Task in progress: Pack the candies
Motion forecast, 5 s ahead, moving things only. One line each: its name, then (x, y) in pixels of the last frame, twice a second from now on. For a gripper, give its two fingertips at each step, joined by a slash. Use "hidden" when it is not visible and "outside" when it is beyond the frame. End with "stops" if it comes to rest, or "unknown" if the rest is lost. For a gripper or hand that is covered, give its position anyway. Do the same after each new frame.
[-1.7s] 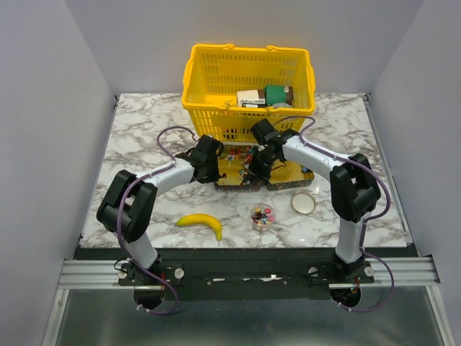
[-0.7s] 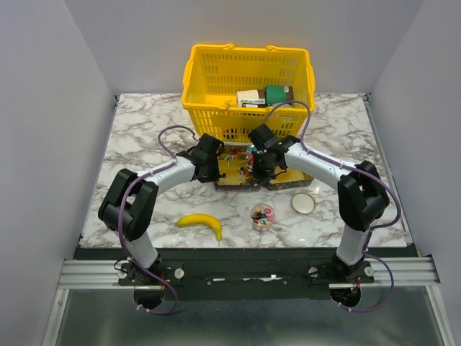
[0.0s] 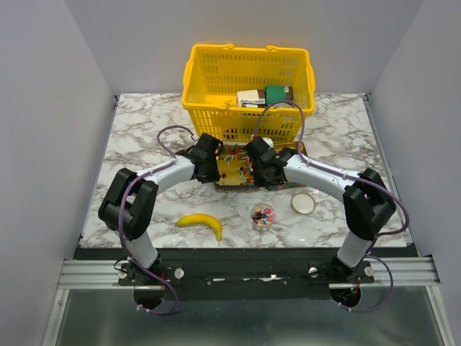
metal scoop: (254, 163) (262, 177) (270, 191) (271, 209) (269, 225) (268, 229) (266, 230) (259, 206) (245, 178) (237, 171) (236, 172)
robot's left gripper: (212, 180)/(217, 179) (203, 176)/(224, 172) (198, 173)/(220, 168) (191, 175)/(212, 170) (190, 175)/(212, 170) (189, 175)/(210, 170) (189, 174)/(210, 169) (189, 174)/(211, 169) (190, 176)/(212, 170) (189, 178)/(210, 172) (185, 178)/(206, 171)
robot's right gripper: (261, 185)/(262, 185) (289, 199)/(289, 199) (293, 213)/(293, 213) (289, 236)/(289, 236) (285, 251)/(285, 251) (281, 253)/(282, 253) (284, 256)/(284, 256) (273, 232)/(273, 232) (241, 191)/(241, 191) (230, 184)/(230, 184) (226, 182)/(226, 182)

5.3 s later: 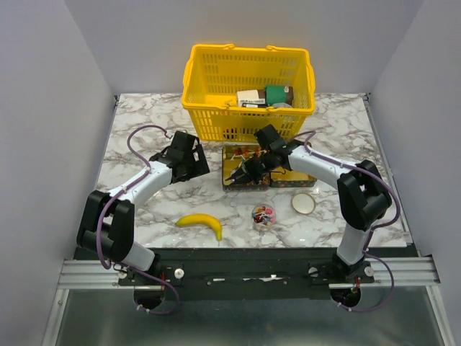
gold tin of lollipops: (246, 167) (263, 161) (263, 161) (262, 162) (255, 166) (252, 168) (251, 168) (253, 167) (253, 169) (254, 171) (255, 172)
nearly empty gold tin: (292, 164) (308, 162) stops
metal scoop: (238, 172) (253, 169) (255, 169) (255, 169) (253, 169) (253, 169) (260, 165) stops
robot's left gripper: (185, 178)/(206, 171) (195, 174)/(215, 167) (220, 170)/(240, 165) (231, 173)/(242, 171) (226, 178)/(234, 177) (223, 181)/(231, 180) (223, 181)/(231, 180) (224, 180)/(232, 179) (224, 181)/(232, 180) (225, 177)/(233, 177) (226, 177)/(234, 177)
robot's right gripper: (230, 183)/(230, 183) (245, 179)/(245, 179) (246, 182)/(246, 182) (246, 183)/(246, 183) (246, 185)/(246, 186) (248, 187)/(248, 187) (255, 181)/(255, 181) (261, 183)/(261, 183) (263, 184)/(263, 184) (267, 187)/(267, 187) (268, 187)/(268, 187)

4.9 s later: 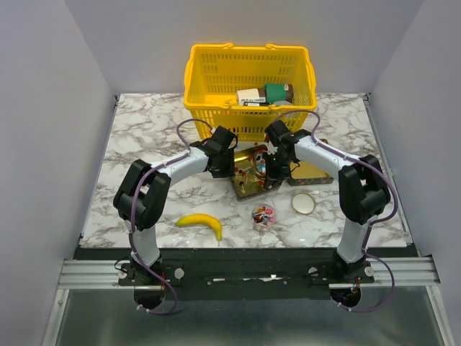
metal scoop: (261, 164) (260, 163) (259, 161) (259, 162) (258, 165) (260, 163) (259, 164) (261, 168) (270, 192) (270, 213) (269, 226)
robot's left gripper: (226, 177)/(233, 177) (224, 176)/(232, 176) (223, 175)/(231, 175) (229, 169)/(229, 169) (228, 164)/(228, 164) (228, 163)/(228, 163) (229, 163)/(229, 163) (226, 161)/(234, 160) (213, 158)/(234, 156) (189, 170)/(212, 169) (185, 172)/(208, 171)
robot's right gripper: (268, 187)/(268, 187) (268, 186)/(269, 186) (265, 183)/(265, 183) (266, 185)/(266, 185) (267, 187)/(267, 187) (269, 186)/(269, 186) (270, 190)/(270, 190) (272, 195)/(272, 195) (285, 218)/(285, 218) (285, 240)/(285, 240) (285, 255)/(285, 255)

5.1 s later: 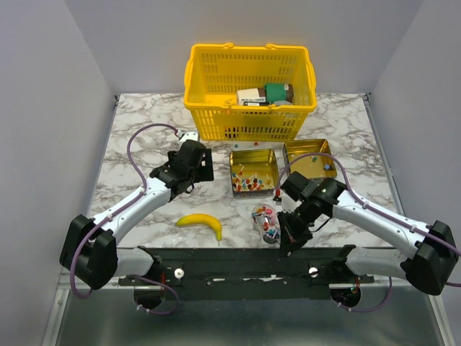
metal scoop: (269, 228) (267, 228) (265, 229) (263, 230) (262, 226) (243, 197) (215, 171) (205, 171) stops
robot's left gripper: (185, 172)/(208, 171) (185, 172)/(208, 171) (185, 171)/(208, 170) (185, 171)/(208, 169) (185, 171)/(208, 169) (178, 170)/(201, 167) (150, 175)/(173, 166) (153, 184)/(175, 173) (160, 185)/(182, 176) (169, 182)/(190, 174) (180, 182)/(200, 176)
robot's right gripper: (282, 256)/(282, 256) (277, 255)/(277, 255) (275, 250)/(275, 250) (273, 249)/(273, 249) (271, 244)/(271, 244) (254, 200)/(254, 200) (223, 199)/(223, 199) (215, 188)/(215, 188) (213, 190)/(218, 188) (235, 181)/(255, 177) (289, 212)/(314, 216)

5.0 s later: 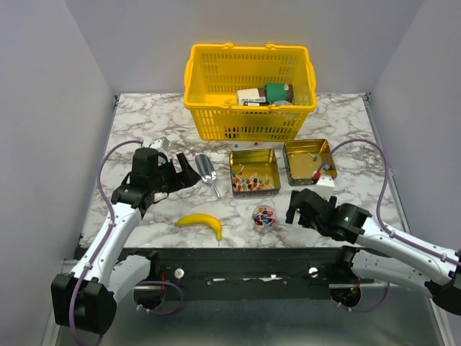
round gold jar lid: hidden hidden hidden hidden hidden (287, 194) (278, 207) (273, 213) (271, 215) (270, 204) (265, 201)
robot's left gripper: (180, 182)/(200, 176) (184, 185)/(203, 179) (198, 190)/(218, 186) (203, 192)/(223, 188) (200, 189)/(220, 185) (218, 169)/(235, 173) (257, 178)/(260, 200) (267, 191)/(264, 217) (265, 208)/(264, 212) (266, 209)/(266, 209) (261, 206)/(261, 206)
robot's right gripper: (289, 212)/(314, 216) (296, 210)/(314, 215) (291, 202)/(301, 203) (291, 203)/(291, 203) (285, 191)/(285, 191) (283, 191)/(283, 191) (277, 211)/(277, 211) (271, 213)/(271, 213) (267, 211)/(267, 210) (263, 214)/(266, 211) (279, 198)/(291, 201)

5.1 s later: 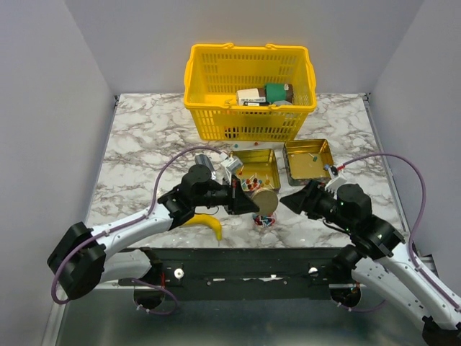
clear candy jar: (264, 218) (264, 218) (263, 218) (260, 219) (256, 220) (249, 220) (245, 219) (241, 218) stops
round gold jar lid: (264, 201) (262, 213) (261, 214) (260, 219) (255, 219) (248, 218) (244, 217) (240, 215) (238, 214) stops
robot's left gripper: (259, 207)/(259, 207) (256, 218)/(257, 218) (253, 218)/(259, 218) (253, 218)/(261, 219) (246, 218)/(258, 220) (240, 215)/(254, 218) (234, 215)/(250, 218) (230, 213)/(247, 216) (224, 211)/(241, 214) stops
robot's right gripper: (282, 198)/(294, 202) (282, 205)/(297, 210) (278, 208)/(293, 214) (272, 210)/(287, 215) (268, 213)/(282, 216) (265, 214)/(279, 216) (264, 216)/(277, 217) (262, 217)/(274, 218) (261, 216)/(273, 217) (260, 217)/(272, 218) (253, 215)/(264, 215)

